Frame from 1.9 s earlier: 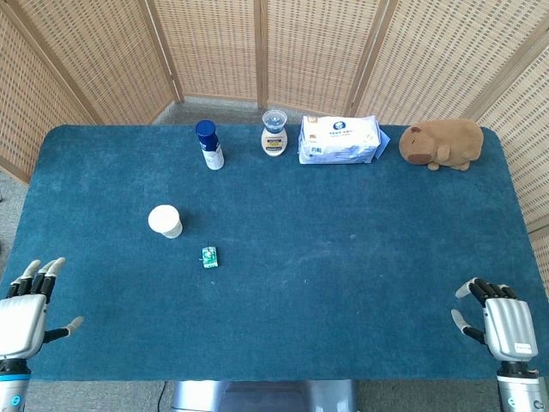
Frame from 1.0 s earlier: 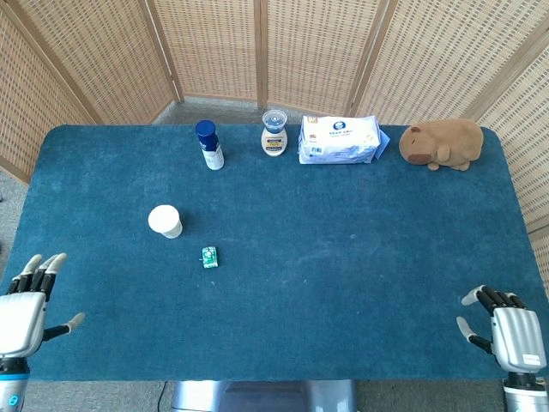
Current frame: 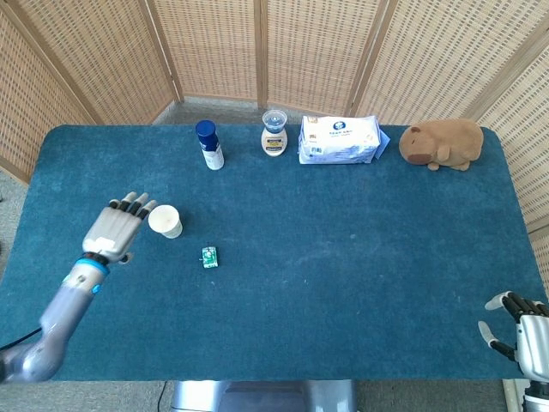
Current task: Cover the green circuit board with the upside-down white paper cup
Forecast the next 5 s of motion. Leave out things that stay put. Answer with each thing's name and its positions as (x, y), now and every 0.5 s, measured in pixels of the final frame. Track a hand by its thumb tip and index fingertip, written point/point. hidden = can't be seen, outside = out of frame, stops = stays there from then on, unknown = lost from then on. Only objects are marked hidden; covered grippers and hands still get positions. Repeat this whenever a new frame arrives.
white paper cup: (166, 221) (166, 221) (166, 221) (164, 221) (169, 225) (177, 234) (188, 250) (173, 252) stops
left robot hand: (130, 257)/(155, 203) (157, 244)/(180, 195) (165, 244)/(184, 204) (164, 241)/(181, 205) (164, 241)/(182, 209) (170, 248)/(185, 220) (181, 260)/(190, 234) (166, 260)/(178, 215) (153, 266)/(173, 224) (162, 270)/(184, 230) (172, 272)/(193, 235)
right robot hand: (479, 323)/(486, 307) (489, 321)/(496, 306) (496, 322)/(504, 307) (501, 323)/(509, 308) (500, 322)/(508, 308) (497, 322)/(505, 307) (495, 321)/(503, 306) (496, 321)/(504, 306) (498, 322)/(507, 307) (505, 324)/(514, 310) (509, 326)/(519, 312)

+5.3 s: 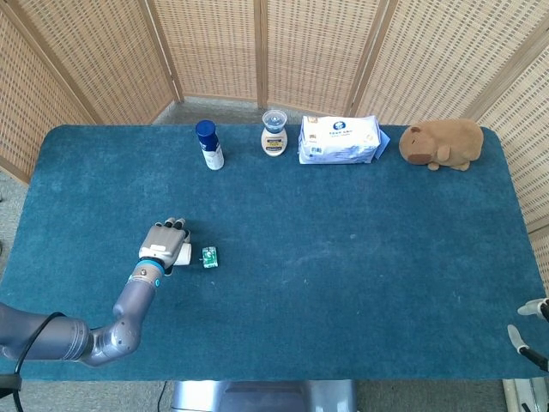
white paper cup: (172, 253) (174, 255) (187, 249) (197, 242) (202, 240) (216, 243) (221, 244) (216, 248) (210, 253) (208, 257) (209, 258)
left robot hand: (169, 272)/(188, 239) (172, 271)/(189, 242) (187, 261)/(198, 231) (198, 253)/(204, 222) (202, 251)/(208, 219) (217, 253)/(222, 224) (223, 254)/(229, 226) (217, 258)/(225, 230) (208, 262)/(217, 234) (200, 265)/(206, 237) (197, 264)/(200, 235)

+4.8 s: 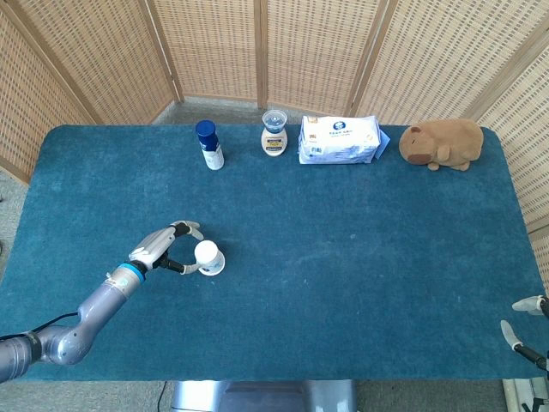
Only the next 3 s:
left robot hand: (200, 265)/(202, 238) (194, 262)/(197, 231) (160, 268)/(161, 231) (114, 302)/(113, 261) (83, 329)/(78, 286) (80, 326)/(71, 284) (83, 324)/(75, 282)
right robot hand: (502, 321)/(513, 306) (500, 320)/(511, 306) (492, 313)/(500, 298) (457, 310)/(461, 294) (451, 312)/(454, 296) (456, 314)/(459, 298) (456, 316)/(460, 299)

